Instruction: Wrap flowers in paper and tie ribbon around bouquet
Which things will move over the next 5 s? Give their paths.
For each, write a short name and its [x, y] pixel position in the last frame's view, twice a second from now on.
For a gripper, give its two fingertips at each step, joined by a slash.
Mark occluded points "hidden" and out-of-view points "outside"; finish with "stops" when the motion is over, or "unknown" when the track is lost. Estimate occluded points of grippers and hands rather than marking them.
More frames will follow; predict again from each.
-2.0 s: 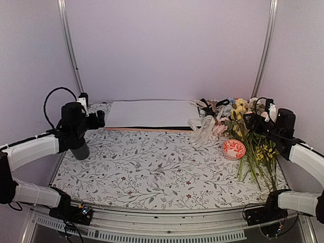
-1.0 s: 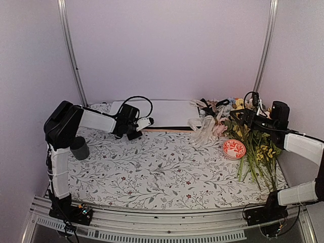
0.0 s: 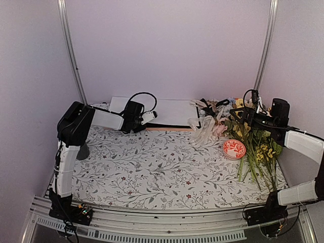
white wrapping paper: [152, 111] [153, 109] [153, 109] [130, 87] [143, 72] [145, 97] [143, 121] [142, 145] [141, 147] [144, 144] [152, 140]
robot's left gripper: [140, 120]/[140, 121] [140, 113]/[140, 114] [139, 112]/[139, 112] [115, 81]/[116, 81] [129, 60]/[129, 60] [127, 94]/[127, 93] [120, 134]/[120, 134] [118, 141]/[118, 141] [118, 141]/[118, 141] [118, 142]/[118, 142] [129, 124]/[138, 125]
robot's right gripper: [230, 111]/[238, 114] [230, 112]/[238, 114] [230, 113]/[238, 115] [232, 110]/[240, 111] [232, 105]/[238, 107] [216, 110]/[220, 111] [200, 122]/[206, 124] [177, 140]/[185, 143] [162, 146]/[169, 150] [155, 146]/[155, 148] [166, 133]/[166, 133]

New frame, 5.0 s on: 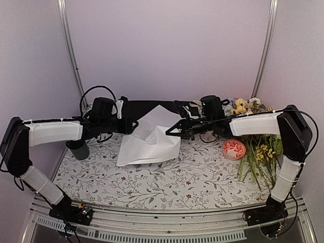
white wrapping paper: [153, 139] [163, 145] [164, 143] [164, 143] [164, 143] [165, 142] [164, 140] [161, 129] [159, 119] [162, 126] [162, 127]
robot's left gripper: [129, 123]/[138, 124] [141, 141]/[149, 159] [146, 161]/[150, 173] [145, 153]/[149, 163] [147, 152]/[152, 165] [148, 152]/[153, 167] [149, 153]/[152, 158] [151, 147]/[151, 147] [136, 126]/[136, 126] [141, 134]/[141, 134] [143, 135]/[143, 135]
robot's right gripper: [167, 134]/[167, 134] [173, 139]/[173, 139] [173, 137]/[173, 137] [173, 137]/[173, 137] [173, 137]/[173, 137] [173, 137]/[173, 137] [173, 137]/[173, 137] [175, 137]/[180, 142] [184, 137]/[189, 143] [179, 130]/[181, 134] [168, 132]/[168, 132]

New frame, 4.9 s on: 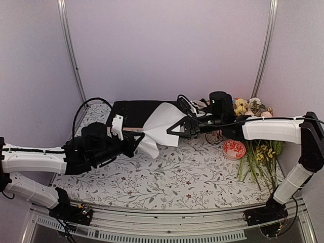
white wrapping paper: [163, 127] [151, 133] [156, 140] [160, 145] [159, 148] [148, 135] [154, 148] [155, 152] [155, 155] [157, 160] [159, 164]
robot's left gripper: [143, 134]/[143, 134] [127, 143]/[130, 143] [125, 147]/[132, 148] [141, 136]/[151, 142] [147, 134]/[147, 134] [108, 142]/[108, 142] [104, 156]/[104, 156] [103, 156]/[103, 156] [102, 152]/[102, 152] [103, 151]/[103, 151] [95, 140]/[112, 139]
robot's right gripper: [168, 132]/[168, 133] [162, 125]/[162, 125] [164, 142]/[164, 142] [169, 150]/[169, 150] [170, 150]/[170, 150] [178, 169]/[178, 169] [185, 193]/[187, 193] [194, 155]/[201, 153] [188, 151]/[197, 147] [194, 163]/[203, 160] [193, 154]/[201, 152]

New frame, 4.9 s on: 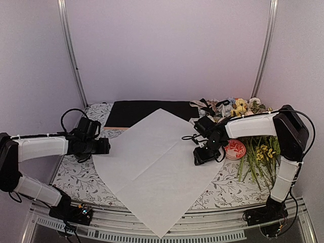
pale pink flower stem: [266, 138] [266, 138] [267, 137] [270, 129] [253, 56] [155, 112] [155, 121] [160, 128] [164, 134] stops
white flower stem: [257, 127] [257, 127] [257, 127] [257, 127] [257, 127] [257, 127] [257, 127] [257, 127] [257, 127] [260, 117] [264, 106]
robot's left gripper: [97, 147]/[110, 147] [93, 123]/[112, 125] [105, 118]/[122, 125] [107, 121]/[124, 129] [107, 123]/[123, 130] [107, 123]/[124, 131] [107, 124]/[123, 131] [107, 124]/[123, 132] stops
robot's right gripper: [195, 164]/[204, 161] [243, 121]/[250, 125] [255, 140]/[260, 144] [262, 138]/[263, 139] [252, 82]/[252, 82] [153, 123]/[154, 123] [158, 142]/[159, 142] [166, 128]/[174, 130] [245, 123]/[251, 126] [251, 137]/[255, 139] [254, 137]/[255, 137]

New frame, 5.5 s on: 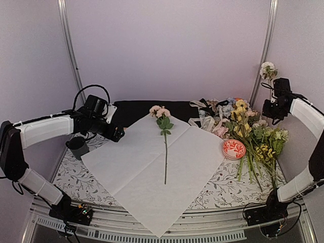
white flower stem: [269, 95] [258, 46] [176, 105] [155, 133] [155, 136] stops
dark pink rose stem: [250, 144] [250, 144] [250, 144] [250, 144] [250, 144] [250, 144] [250, 144] [250, 144] [251, 138] [255, 98] [258, 58]
yellow flower bunch: [245, 129] [244, 129] [244, 129] [244, 129] [244, 129] [244, 129] [244, 129] [245, 129] [246, 129] [248, 131] [250, 133]
robot's left gripper: [108, 127]/[124, 134] [109, 127]/[125, 134] [113, 126]/[128, 133] stops
robot's right gripper: [268, 113]/[269, 113] [268, 76]/[268, 76] [166, 133]/[166, 133] [159, 154]/[160, 154] [176, 130]/[180, 132] [249, 122]/[258, 126] [246, 140]/[255, 142] [247, 148]/[255, 150] [252, 148]/[252, 148] [268, 105]/[268, 105] [263, 62]/[263, 62]

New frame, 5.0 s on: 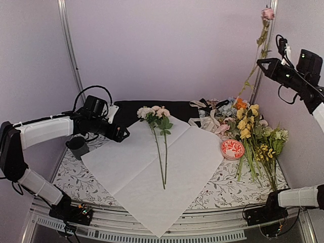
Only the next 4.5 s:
dark pink rose stem: [258, 55] [216, 93] [174, 131] [165, 139] stops
yellow flower bunch: [251, 134] [251, 134] [251, 134] [251, 134] [251, 134] [251, 134] [257, 111] [269, 69] [233, 58] [191, 70]
robot's left gripper: [114, 128]/[129, 134] [114, 128]/[129, 134] [114, 128]/[129, 134] [114, 128]/[129, 134] [122, 124]/[137, 132] [122, 125]/[137, 134] [122, 125]/[137, 134] [123, 120]/[137, 130] [158, 106]/[168, 118] [172, 116]/[173, 117]
robot's right gripper: [256, 63]/[256, 63] [167, 119]/[167, 119] [163, 126]/[171, 129] [245, 119]/[252, 121] [253, 141]/[260, 142] [255, 142]/[257, 142] [255, 143]/[256, 143] [269, 94]/[269, 94] [211, 73]/[211, 74] [170, 85]/[170, 85]

